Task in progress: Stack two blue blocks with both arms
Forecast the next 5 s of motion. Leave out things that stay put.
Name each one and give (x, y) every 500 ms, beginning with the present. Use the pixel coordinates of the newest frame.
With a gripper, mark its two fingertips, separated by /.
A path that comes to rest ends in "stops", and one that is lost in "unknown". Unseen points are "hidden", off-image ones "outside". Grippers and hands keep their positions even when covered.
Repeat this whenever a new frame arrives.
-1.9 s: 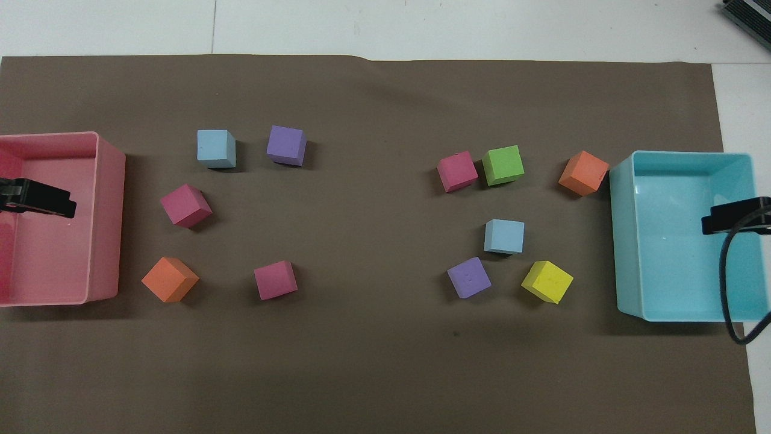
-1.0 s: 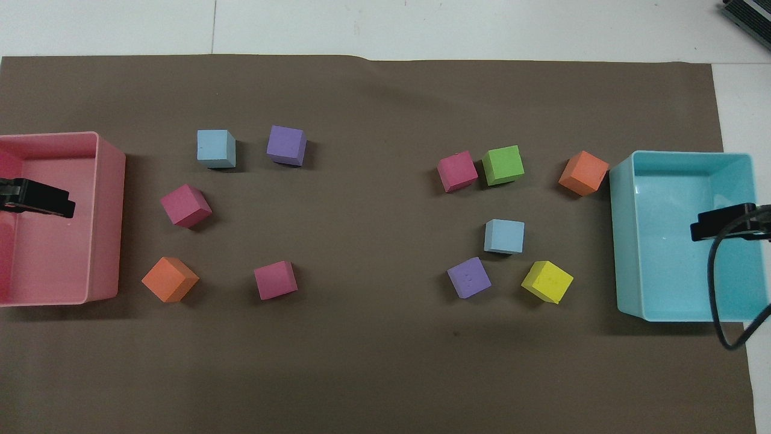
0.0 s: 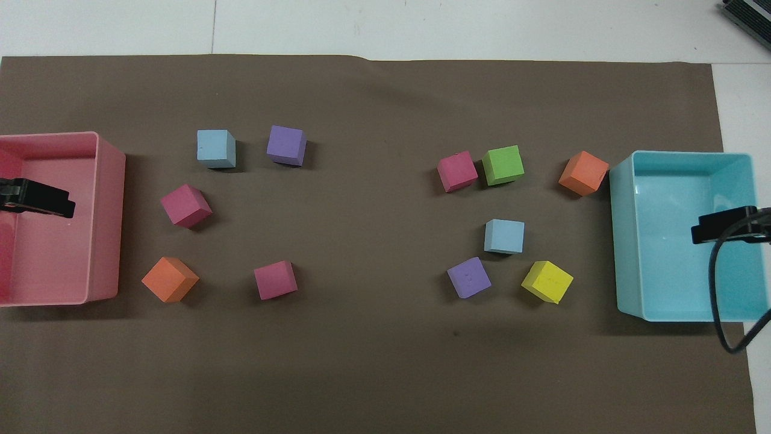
light blue block: (505, 236) (505, 236) (505, 236) (505, 236) (505, 236) (505, 236) (505, 236) (505, 236) (504, 236) (505, 225) (500, 210)
robot's right gripper: (769, 236)/(698, 235) (754, 238)/(684, 238) (660, 231)/(599, 229) (598, 221)/(545, 216) (553, 225)/(507, 218) (533, 229)/(490, 223) (524, 232)/(483, 226) (522, 236)/(481, 230) (514, 236)/(487, 232) (516, 224)/(488, 220) (519, 205)/(488, 202)

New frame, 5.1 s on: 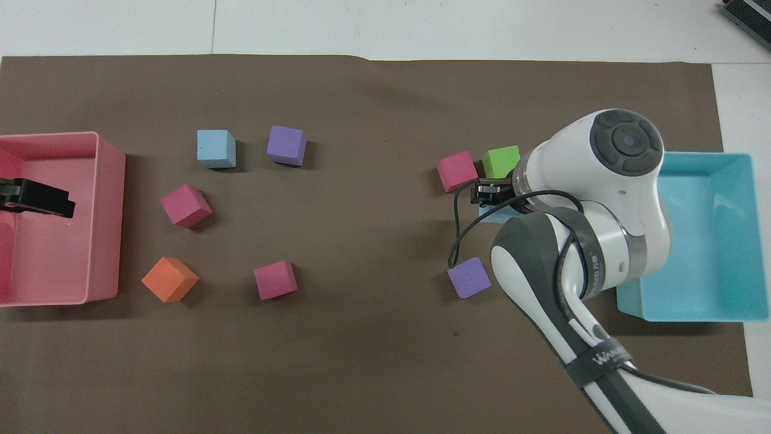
light blue block: (499, 206) hidden hidden hidden hidden hidden hidden hidden (371, 227) stops
robot's left gripper: (63, 209)/outside (63, 209)/outside (63, 209)/outside (63, 209)/outside (63, 209)/outside (63, 209)/outside (63, 209)/outside (64, 209)/outside (68, 194)/outside (113, 158)/(50, 154) (181, 139)/(128, 139)
robot's right gripper: (513, 203)/(482, 200) (448, 207)/(417, 207) (407, 215)/(377, 215) (387, 222)/(359, 223) (385, 219)/(357, 220) (386, 224)/(358, 226) (386, 224)/(357, 226) (393, 218)/(350, 221) (430, 198)/(381, 199) (485, 190)/(434, 190) (464, 194)/(422, 186)

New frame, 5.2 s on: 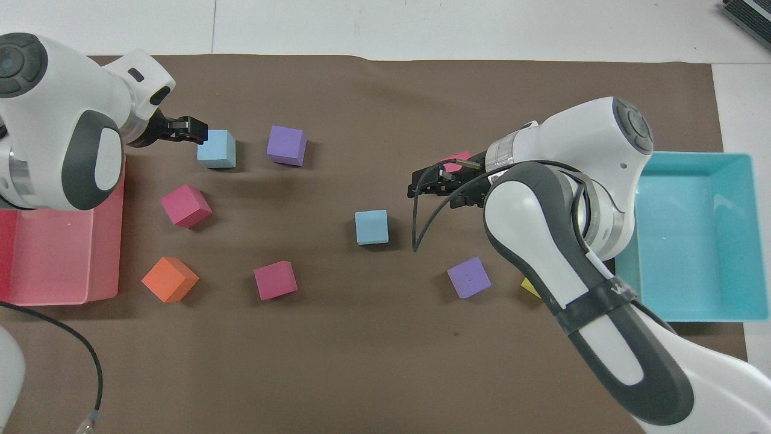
light blue block: (216, 148) (216, 148) (216, 148) (216, 148) (216, 148) (217, 148) (214, 142) (226, 142) (257, 154) (306, 178) (364, 209)
robot's left gripper: (196, 137)/(146, 137) (211, 136)/(165, 137) (235, 141)/(191, 143) (236, 147)/(193, 148) (238, 152)/(196, 154) (237, 151)/(198, 152) (227, 140)/(202, 141) (227, 141)/(199, 142) (299, 161)/(271, 163) (354, 191)/(326, 192) (383, 219)/(356, 221)
robot's right gripper: (452, 200)/(413, 191) (432, 210)/(403, 198) (413, 214)/(409, 212) (411, 213)/(411, 212) (407, 215)/(407, 215) stops

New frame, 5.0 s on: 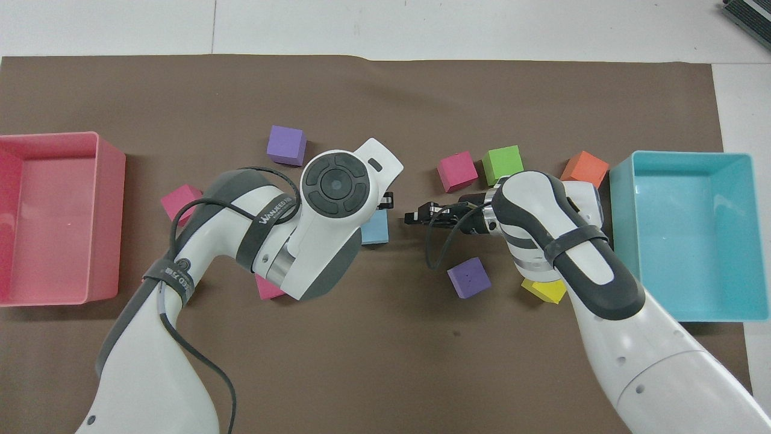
light blue block: (364, 209) hidden hidden hidden hidden hidden hidden hidden hidden hidden (372, 224)
robot's left gripper: (382, 218)/(355, 220) (381, 219)/(355, 221) (381, 221)/(354, 222) (381, 221)/(354, 223) (381, 220)/(355, 222) (382, 221)/(356, 223) (383, 222)/(357, 223) (389, 220)/(353, 223) (390, 220)/(352, 222) (391, 212)/(344, 216) (332, 207)/(280, 213)
robot's right gripper: (405, 218)/(405, 218) (405, 218)/(404, 218) (405, 218)/(404, 218) (405, 218)/(404, 218) (405, 218)/(404, 218) (405, 218)/(404, 218) (405, 218)/(404, 218) (405, 218)/(404, 218) (405, 218)/(404, 218) (404, 217)/(404, 217) (423, 206)/(423, 206)

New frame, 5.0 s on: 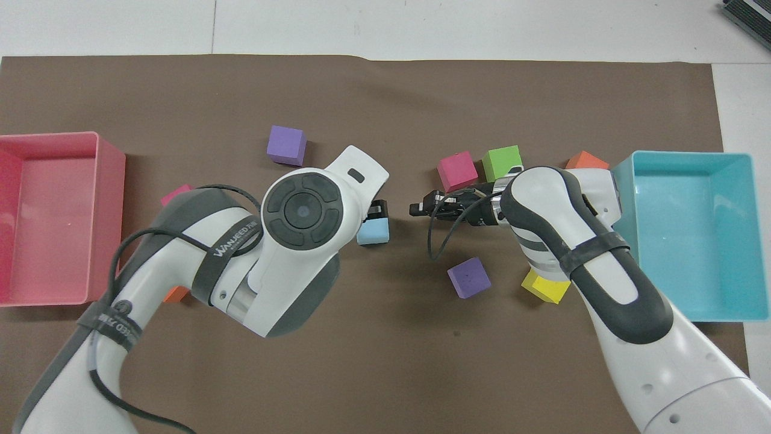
robot's left gripper: (338, 207)/(286, 214) (235, 220)/(181, 220) (161, 208)/(100, 203) (91, 192)/(22, 188) (90, 181)/(22, 177) (93, 199)/(25, 195) (91, 200)/(22, 197) (97, 198)/(29, 196) (103, 204)/(37, 203) stops
robot's right gripper: (421, 206)/(420, 206) (478, 193)/(464, 190) (552, 181)/(508, 182) (622, 173)/(570, 177) (673, 193)/(616, 194) (678, 203)/(619, 205) (719, 202)/(659, 199) outside/(710, 205) outside/(710, 213) outside/(710, 219) (767, 221)/(696, 222)

